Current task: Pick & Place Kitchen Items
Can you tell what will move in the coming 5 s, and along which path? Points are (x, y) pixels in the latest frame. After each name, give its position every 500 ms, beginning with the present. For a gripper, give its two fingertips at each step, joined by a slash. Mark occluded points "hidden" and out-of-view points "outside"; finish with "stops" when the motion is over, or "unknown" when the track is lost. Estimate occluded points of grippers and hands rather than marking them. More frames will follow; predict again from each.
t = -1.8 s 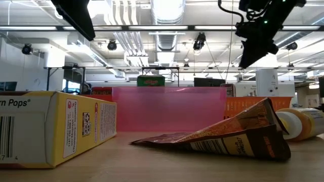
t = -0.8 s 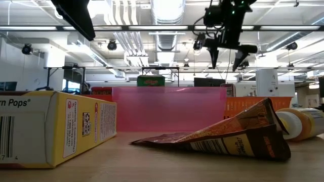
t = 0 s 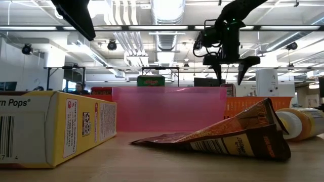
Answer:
purple Raisin Bran cereal box: (227, 103) (229, 103) (231, 102) (232, 102) (234, 100) (234, 81) (233, 55) (221, 44) (207, 47) (193, 62) (185, 73)
robot's right gripper: (222, 84)/(239, 84) (224, 92)/(240, 92) (228, 94)/(240, 94) (229, 94)/(236, 94) (230, 93)/(236, 93) (232, 75)/(236, 76) (234, 47)/(237, 49) (221, 27)/(222, 30) (209, 42)/(210, 45) (194, 53)/(193, 55) (187, 66)/(186, 67)

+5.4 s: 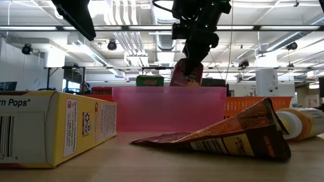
purple Raisin Bran cereal box: (185, 83) (185, 94) (185, 101) stops
robot's right gripper: (187, 75)/(186, 75) (187, 90)/(186, 90) (189, 91)/(188, 90) (188, 83)/(186, 82) (190, 58)/(189, 59) (225, 23)/(222, 28) (242, 10)/(241, 11) (255, 27)/(255, 29) (263, 45)/(263, 46) (254, 49)/(254, 49) (252, 45)/(252, 45)

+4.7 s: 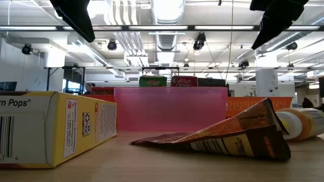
robot's right gripper: (253, 49)/(253, 49) (257, 42)/(257, 42) (284, 39)/(284, 39) outside outside/(322, 48) outside/(322, 67) outside/(321, 79) outside outside outside outside

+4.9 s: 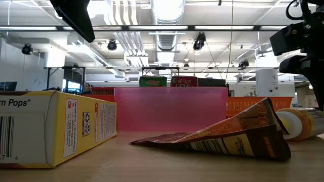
robot's right gripper: outside outside outside outside outside (314, 90)/(307, 91) (254, 71)/(252, 73) (241, 88)/(239, 89) (235, 98)/(234, 98) (236, 107)/(235, 107) (235, 112)/(233, 112)

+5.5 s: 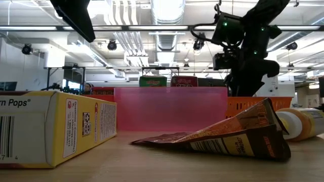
robot's right gripper: (237, 109)/(233, 109) (245, 79)/(242, 81) (240, 50)/(239, 52) (237, 45)/(237, 45) (224, 24)/(224, 24) (225, 12)/(225, 12) (250, 33)/(250, 33) (243, 44)/(245, 44) (242, 60)/(248, 61) (241, 71)/(251, 71) (233, 56)/(242, 59)

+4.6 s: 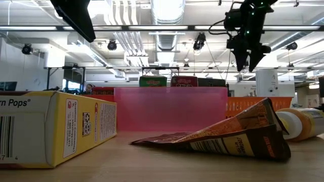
brown and orange snack pouch: (228, 135) (228, 135) (228, 135) (228, 135) (228, 135) (228, 135) (228, 135) (227, 135) (225, 125) (238, 82) (245, 57)
robot's right gripper: (239, 70)/(250, 71) (234, 52)/(242, 56) (237, 28)/(234, 36) (253, 3)/(240, 10) (276, 4)/(255, 7) (282, 38)/(262, 36) (300, 118)/(262, 98) (266, 121)/(238, 101) (251, 117)/(245, 113) (262, 79)/(262, 79) (277, 0)/(277, 0)

